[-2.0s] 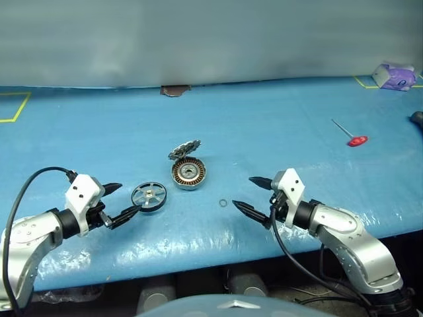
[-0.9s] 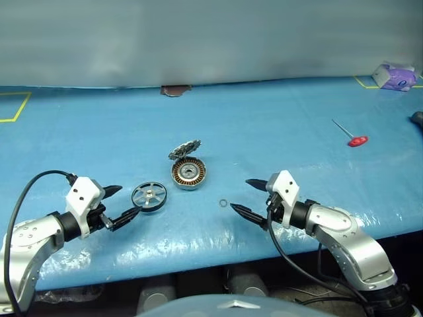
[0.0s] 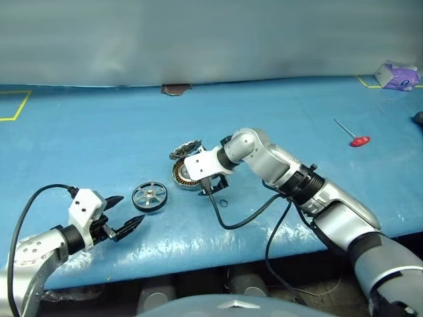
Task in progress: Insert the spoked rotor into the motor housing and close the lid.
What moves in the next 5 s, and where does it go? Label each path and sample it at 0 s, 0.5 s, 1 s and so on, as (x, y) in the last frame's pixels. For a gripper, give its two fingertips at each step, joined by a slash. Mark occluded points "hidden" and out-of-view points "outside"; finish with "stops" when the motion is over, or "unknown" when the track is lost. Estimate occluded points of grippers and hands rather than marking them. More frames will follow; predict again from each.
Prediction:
round motor housing: (189, 174) (187, 173) (190, 174) (180, 193) (181, 200) (184, 203) (176, 203) (170, 199) (171, 196) stops
round silver motor lid: (186, 149) (183, 149) (186, 151) (183, 169) (185, 176) (187, 179) (178, 179) (169, 174) stops
spoked rotor: (149, 197) (148, 197) (149, 197) (145, 197) (147, 197) (147, 197) (140, 198) (135, 201) stops
small metal ring washer: (224, 203) (222, 202) (223, 202) (219, 202) hidden hidden hidden (213, 203) (215, 203) stops
left gripper: (124, 197)/(145, 215) (122, 197)/(143, 215) (124, 195)/(145, 213) (126, 195)/(147, 213) (127, 195)/(148, 213) (128, 195)/(149, 213) (127, 197)/(149, 214) (127, 197)/(150, 214) (130, 195)/(152, 212) stops
right gripper: (194, 160)/(198, 194) (192, 162)/(196, 195) (192, 163)/(196, 190) (183, 181)/(188, 208) (185, 189)/(190, 216) (187, 191)/(193, 219) (178, 191)/(183, 219) (173, 187)/(178, 221) (176, 181)/(180, 219) (189, 175)/(188, 210) (217, 182)/(201, 205)

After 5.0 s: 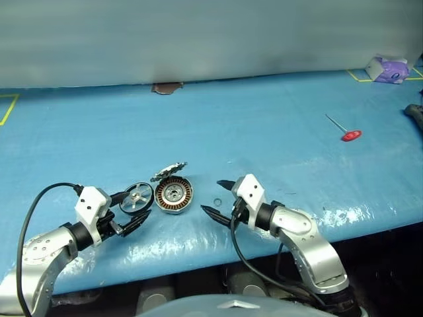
small metal ring washer: (217, 202) (219, 203) (219, 201) (194, 195) (172, 188) (174, 190) stops
left gripper: (130, 192)/(151, 210) (128, 194)/(149, 211) (128, 194)/(149, 211) (134, 194)/(154, 215) (139, 196)/(158, 219) (140, 197)/(159, 220) stops
right gripper: (217, 182)/(201, 205) (223, 190)/(206, 209) (221, 195)/(216, 201) (196, 187)/(192, 194) (173, 179)/(170, 188) (175, 179)/(169, 191) (176, 180)/(169, 194) (177, 184)/(173, 190) (174, 185)/(172, 188) stops

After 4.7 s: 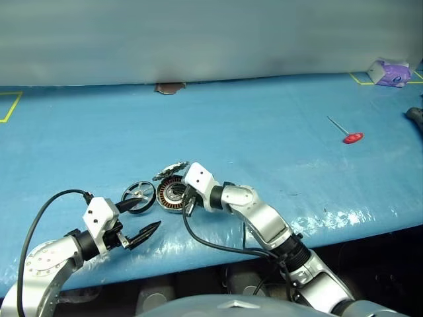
spoked rotor: (139, 197) (139, 197) (139, 197) (138, 197) (138, 197) (138, 197) (138, 197) (138, 197) (138, 197) (128, 209) (153, 213)
left gripper: (142, 199)/(161, 221) (142, 200)/(161, 222) (141, 200)/(161, 222) (140, 196)/(159, 219) (136, 189)/(150, 208) (133, 182)/(141, 197) (133, 185)/(137, 197) (135, 187)/(139, 198) (136, 188)/(141, 199) (125, 199)/(130, 212) (149, 201)/(154, 217)
right gripper: (174, 186)/(172, 190) (174, 188)/(172, 191) (173, 190)/(171, 193) (168, 189)/(166, 192) (173, 193)/(171, 196) (179, 197)/(177, 199) (182, 197)/(180, 200) (182, 197)/(180, 200) (182, 197)/(180, 199) (189, 197)/(187, 199) (190, 200)/(188, 203)

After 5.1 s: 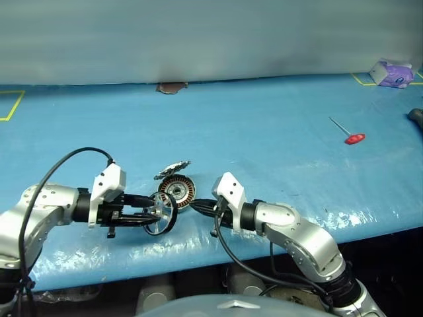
spoked rotor: (160, 213) (165, 203) (170, 193) stops
left gripper: (155, 201)/(161, 218) (161, 193)/(166, 207) (167, 185)/(172, 197) (171, 183)/(174, 195) (170, 182)/(172, 195) (168, 180)/(171, 193) (169, 179)/(170, 196) (170, 177)/(171, 202) (167, 198)/(168, 212) (168, 213)/(169, 217) (171, 223)/(172, 226)
right gripper: (190, 201)/(188, 203) (198, 200)/(196, 202) (204, 198)/(202, 200) (206, 198)/(204, 200) (205, 201)/(203, 203) (204, 201)/(203, 204) (204, 201)/(203, 204) (205, 201)/(203, 204) (204, 192)/(203, 195) (218, 156)/(216, 158) (176, 151)/(174, 154)

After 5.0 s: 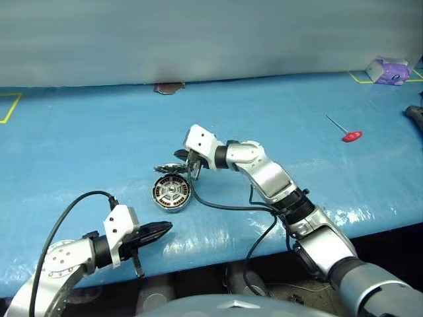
round silver motor lid: (172, 168) (170, 190) stops
left gripper: (171, 223)/(172, 226) (166, 224)/(168, 227) (166, 221)/(168, 223) (167, 217)/(169, 219) (167, 218)/(169, 220) (162, 219)/(164, 221) (138, 197)/(140, 199) (148, 189)/(149, 191) (149, 180)/(150, 182) (149, 178)/(150, 180) (153, 180)/(155, 182)
right gripper: (176, 151)/(174, 154) (164, 185)/(162, 188) (165, 182)/(159, 194) (167, 178)/(155, 200) (168, 173)/(153, 200) (172, 176)/(161, 198) stops

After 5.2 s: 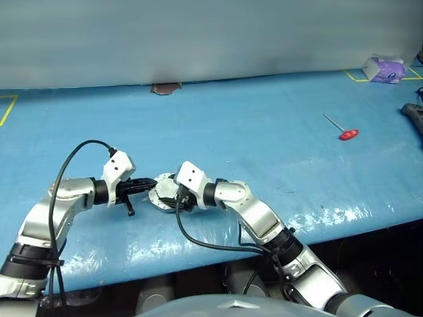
round motor housing: (168, 194) (172, 194) (174, 194) (175, 195) (175, 195) (174, 195) (173, 198) (169, 204) (167, 205) (169, 205) (175, 187)
round silver motor lid: (168, 191) (172, 191) (174, 191) (175, 192) (175, 192) (173, 192) (171, 195) (168, 201) (167, 201) (169, 201) (175, 183)
left gripper: (156, 180)/(157, 183) (159, 182)/(160, 184) (161, 183)/(162, 186) (162, 183)/(163, 186) (161, 184)/(163, 186) (159, 184)/(161, 187) (160, 185)/(161, 188) (161, 186)/(162, 188) (160, 186)/(161, 188) (139, 158)/(141, 161) (138, 181)/(141, 182)
right gripper: (169, 176)/(159, 199) (176, 176)/(164, 205) (210, 181)/(194, 206) (204, 180)/(202, 182) (193, 180)/(190, 182) (186, 186)/(180, 180) (190, 192)/(185, 188) (187, 204)/(182, 200) (185, 206)/(180, 202) (187, 206)/(182, 201) (192, 191)/(188, 185)

